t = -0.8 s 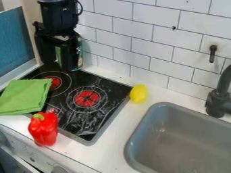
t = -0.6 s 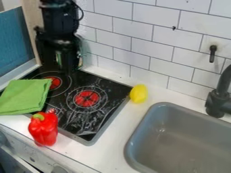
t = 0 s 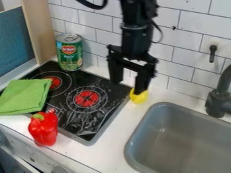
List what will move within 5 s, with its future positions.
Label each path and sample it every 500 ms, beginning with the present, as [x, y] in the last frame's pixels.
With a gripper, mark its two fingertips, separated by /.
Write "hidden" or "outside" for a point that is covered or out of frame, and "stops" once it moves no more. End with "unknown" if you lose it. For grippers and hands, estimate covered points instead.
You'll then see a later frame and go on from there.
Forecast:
yellow lemon: [139, 94] [139, 94] [139, 94] [139, 94] [139, 94] [137, 95] [112, 114] [88, 137] [95, 149] [101, 151] [101, 151]
black robot gripper: [115, 83]/[138, 94] [129, 80]/[151, 90] [128, 76]/[149, 86] [128, 84]/[148, 94] [128, 91]/[147, 100] [128, 95]/[145, 104] [102, 116]/[120, 126] [78, 139]/[97, 151] [84, 150]/[105, 163] [88, 154]/[111, 165] [86, 128]/[111, 137]

